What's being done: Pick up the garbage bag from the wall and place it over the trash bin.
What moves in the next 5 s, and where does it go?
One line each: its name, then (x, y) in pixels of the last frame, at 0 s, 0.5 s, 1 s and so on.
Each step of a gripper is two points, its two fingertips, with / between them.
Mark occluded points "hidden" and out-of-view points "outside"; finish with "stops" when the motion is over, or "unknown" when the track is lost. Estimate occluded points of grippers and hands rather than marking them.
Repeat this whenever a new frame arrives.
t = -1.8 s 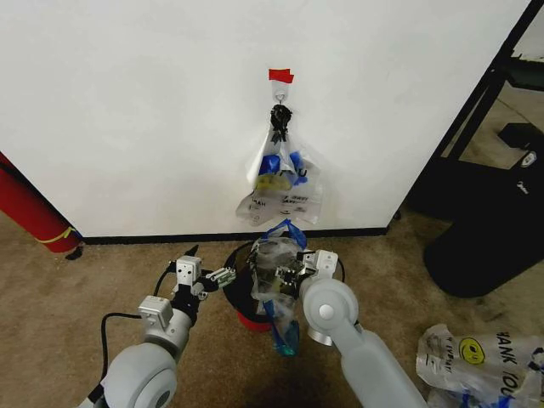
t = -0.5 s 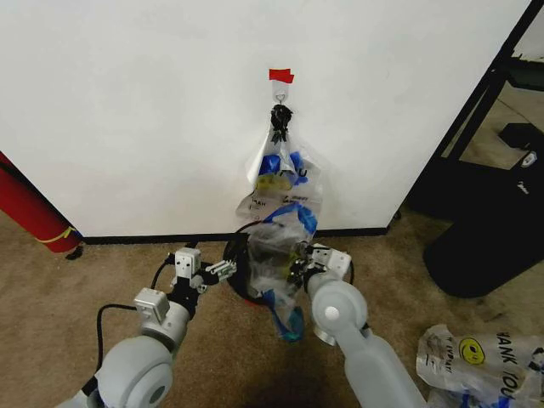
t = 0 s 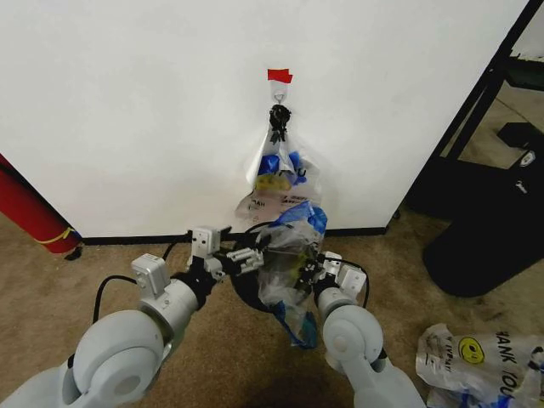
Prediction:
translucent plastic bag with blue handles: (290, 265) (287, 263) (284, 264) (280, 267) (277, 269) (278, 268) (280, 267) (284, 266) (299, 265) (298, 264) (293, 263)
red trash bin with black rim: (272, 268) (273, 267) (274, 267) (276, 269) (278, 271) (280, 270) (281, 268) (286, 266) (301, 265) (299, 265) (295, 265)
left gripper: (230, 226)/(270, 236) (246, 247)/(268, 256) (246, 252)/(258, 259) (236, 246)/(244, 251) (226, 239)/(230, 242) (226, 245)/(228, 248) (227, 253)/(230, 256) (232, 259)/(238, 267) (246, 255)/(274, 282) (256, 270)/(284, 299) (265, 283)/(282, 301)
right gripper: (302, 265)/(306, 269) (301, 264)/(305, 267) (303, 267)/(307, 270) (306, 273)/(310, 276) (310, 278)/(313, 281) (314, 278)/(317, 280) (318, 275)/(321, 277) (323, 273)/(327, 275) (334, 272)/(338, 274) (333, 272)/(336, 274) (327, 272)/(331, 274)

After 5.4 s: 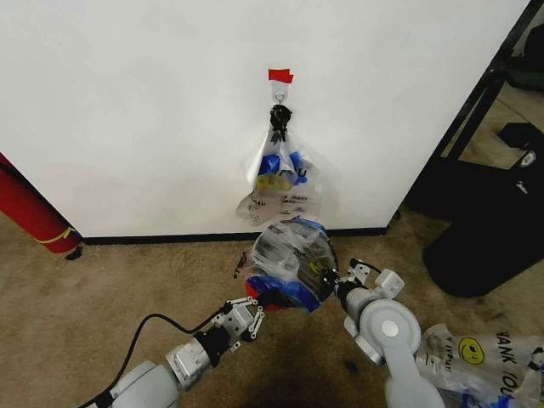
translucent plastic bag with blue handles: (290, 263) (291, 261) (286, 257) (289, 263) (303, 263) (309, 267) (314, 271) (320, 275) (320, 277) (317, 277) (311, 283)
red trash bin with black rim: (291, 266) (292, 262) (286, 259) (289, 263) (303, 262) (309, 267) (314, 273) (319, 278) (320, 280) (317, 280) (310, 285)
left gripper: (274, 289)/(278, 293) (274, 301)/(276, 304) (261, 308)/(264, 310) (255, 310)/(260, 315) (251, 302)/(269, 322) (253, 277)/(271, 294) (256, 252)/(273, 267) (258, 227)/(275, 239) (275, 240)/(286, 246) (276, 240)/(282, 244) (267, 240)/(269, 243)
right gripper: (323, 272)/(326, 274) (326, 268)/(329, 270) (322, 263)/(326, 265) (324, 269)/(328, 270) (336, 269)/(339, 271) (338, 262)/(342, 263) (341, 254)/(344, 254) (343, 247)/(347, 246) (341, 247)/(344, 246) (338, 247)/(342, 247) (335, 252)/(338, 251)

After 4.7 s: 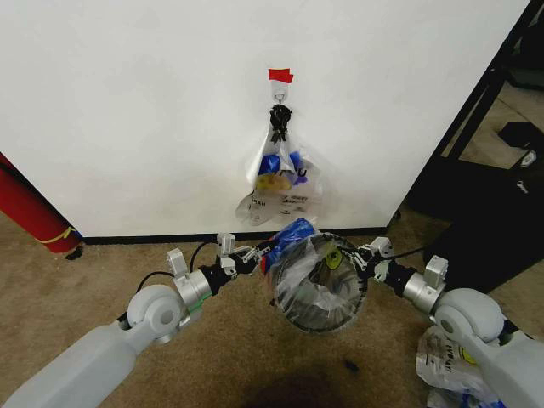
translucent plastic bag with blue handles: (315, 277) (308, 287) (306, 282) (305, 269) (308, 262) (314, 266) (313, 262) (312, 264) (311, 266) (306, 266) (302, 268)
red trash bin with black rim: (315, 280) (306, 288) (305, 283) (305, 271) (309, 264) (315, 267) (314, 264) (312, 267) (311, 269) (306, 269) (302, 271)
left gripper: (276, 240)/(279, 242) (260, 241)/(263, 243) (254, 242)/(258, 244) (236, 233)/(250, 243) (238, 229)/(259, 242) (270, 244)/(282, 248) (284, 256)/(287, 258) (297, 257)/(300, 259) (310, 258)/(314, 261) (312, 261)/(315, 263) (310, 264)/(314, 266)
right gripper: (337, 247)/(341, 247) (333, 255)/(337, 254) (331, 250)/(335, 249) (332, 242)/(335, 241) (339, 245)/(343, 245) (346, 263)/(350, 265) (343, 270)/(347, 272) (341, 273)/(345, 275) (339, 276)/(344, 278) (337, 277)/(341, 278) (334, 279)/(338, 280)

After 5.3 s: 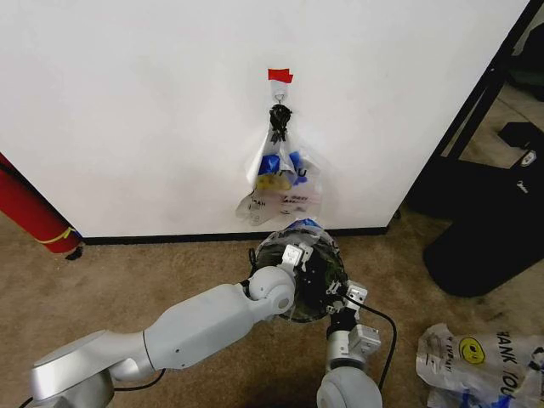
translucent plastic bag with blue handles: (300, 271) (296, 275) (305, 274) (304, 276) (303, 276) (301, 277) (301, 277) (300, 278) (295, 280) (286, 286) (280, 286)
red trash bin with black rim: (300, 273) (297, 276) (305, 274) (304, 276) (303, 277) (301, 277) (301, 278) (300, 279) (295, 280) (287, 286) (281, 286)
left gripper: (309, 265)/(313, 268) (308, 270)/(311, 273) (315, 263)/(319, 266) (317, 257)/(320, 260) (313, 259)/(316, 261) (311, 263)/(314, 266) (315, 262)/(318, 265) (303, 250)/(306, 252) (261, 236)/(265, 238) (193, 241)/(200, 241) (172, 243)/(188, 242)
right gripper: (333, 282)/(337, 284) (331, 285)/(335, 286) (339, 283)/(343, 285) (338, 284)/(342, 286) (337, 284)/(341, 286) (335, 285)/(339, 286) (335, 285)/(339, 287) (334, 285)/(338, 287) (326, 285)/(330, 287) (319, 286)/(324, 289) (310, 280)/(325, 285)

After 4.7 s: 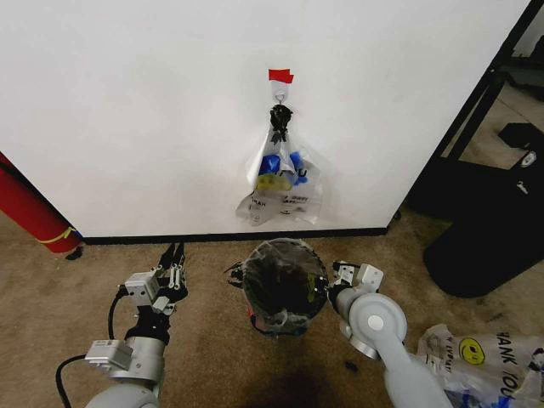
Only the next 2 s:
left gripper: (173, 243)/(182, 242) (171, 243)/(191, 241) (156, 244)/(196, 241) (150, 245)/(193, 244) (145, 247)/(190, 246)
right gripper: (315, 285)/(320, 287) (307, 277)/(327, 283) (327, 237)/(376, 244) (352, 245)/(407, 264) (376, 253)/(439, 284)

